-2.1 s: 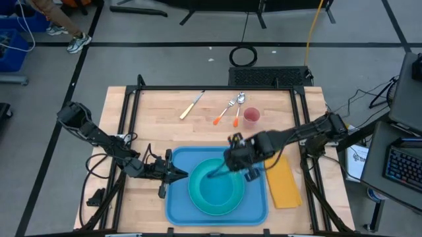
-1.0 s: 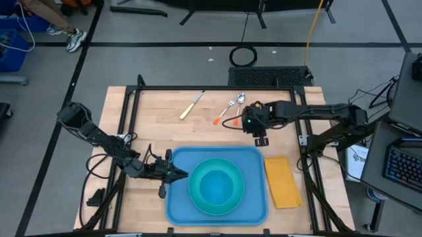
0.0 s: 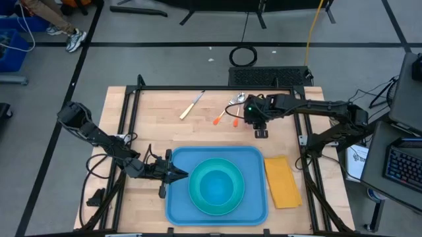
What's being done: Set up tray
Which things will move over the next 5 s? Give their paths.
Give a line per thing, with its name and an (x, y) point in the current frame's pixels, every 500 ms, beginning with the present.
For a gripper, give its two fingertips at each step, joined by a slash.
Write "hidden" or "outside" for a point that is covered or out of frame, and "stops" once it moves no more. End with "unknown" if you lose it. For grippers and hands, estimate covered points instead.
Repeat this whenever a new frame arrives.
pink plastic cup: hidden hidden hidden hidden hidden (260, 131) (257, 143) (255, 151) (253, 154) stops
robot's right gripper: (254, 124)/(254, 118) (254, 124)/(254, 119) (254, 121)/(254, 119) (254, 119)/(254, 119) (258, 124)/(258, 124) (261, 138)/(261, 138) (260, 151)/(260, 151) (258, 159)/(258, 159) (257, 161)/(257, 161) stops

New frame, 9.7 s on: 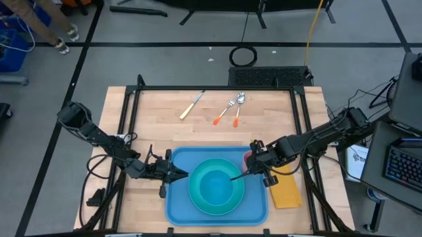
robot's right gripper: (255, 168)/(255, 168) (255, 168)/(255, 168) (256, 169)/(255, 168) (256, 169)/(255, 166) (257, 169)/(256, 166) (259, 172)/(258, 169) (258, 172)/(257, 168) (259, 165)/(258, 161) (266, 160)/(265, 156) (266, 170)/(266, 167) (267, 180)/(267, 180)

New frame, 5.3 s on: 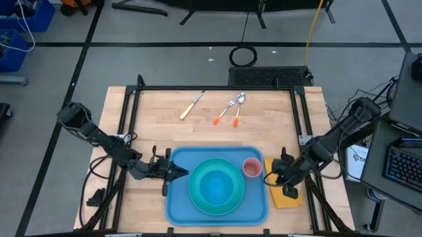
yellow napkin: (283, 182) (283, 182) (282, 181) (282, 181) (282, 183) (281, 185) (281, 187) (280, 188) (280, 188) stops
robot's left gripper: (189, 172)/(189, 173) (193, 160)/(193, 162) stops
robot's right gripper: (277, 186)/(277, 183) (278, 194)/(279, 187) (277, 208)/(278, 201) (283, 215)/(283, 207) (282, 212)/(282, 204) (282, 213)/(282, 206) (280, 208)/(280, 205) (276, 212)/(276, 211) (276, 212)/(276, 212) (277, 212)/(277, 212) (273, 201)/(273, 201)

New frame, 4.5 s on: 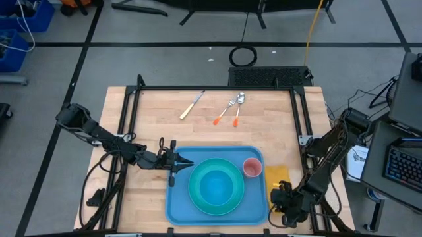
yellow napkin: (279, 189) (277, 190) (275, 191) (274, 186) (270, 177) (266, 167) (256, 153) (246, 139) (236, 130) (227, 128) (213, 130)
robot's left gripper: (194, 163)/(194, 164) (194, 163)/(194, 164) (194, 163)/(194, 164) (194, 163)/(194, 165) (193, 163)/(193, 165) (194, 161)/(194, 163) (190, 161)/(190, 162) (182, 153)/(182, 155) (185, 149)/(186, 150) (189, 144)/(189, 145) (185, 142)/(186, 144)
robot's right gripper: (277, 212)/(277, 212) (273, 201)/(273, 201) (274, 193)/(274, 193) (276, 181)/(276, 181) (277, 170)/(277, 170) (276, 156)/(276, 156) (265, 144)/(265, 144) (256, 125)/(256, 125) (240, 119)/(240, 119) (231, 116)/(231, 116) (216, 118)/(216, 118)

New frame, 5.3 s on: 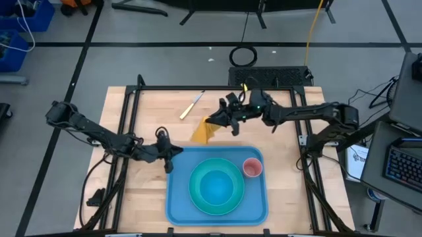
yellow napkin: (205, 130) (194, 136) (183, 141) (184, 143) (183, 145) (183, 145) (182, 146) (182, 148) (183, 149) (183, 153) (183, 159)
robot's left gripper: (183, 149)/(183, 150) (176, 161)/(176, 162) (176, 158)/(176, 160) (175, 153)/(176, 154) (173, 142)/(178, 151) (176, 145)/(181, 159) (179, 143)/(185, 157) (182, 140)/(188, 153) (185, 143)/(188, 150) (188, 148)/(188, 149) (183, 146)/(183, 146)
robot's right gripper: (205, 120)/(205, 120) (196, 126)/(196, 126) (183, 131)/(183, 131) (183, 132)/(183, 132) (184, 133)/(184, 133) (184, 134)/(184, 134) (184, 135)/(184, 135) (184, 139)/(184, 139) (184, 139)/(184, 139) (184, 143)/(184, 143) (185, 165)/(185, 165)

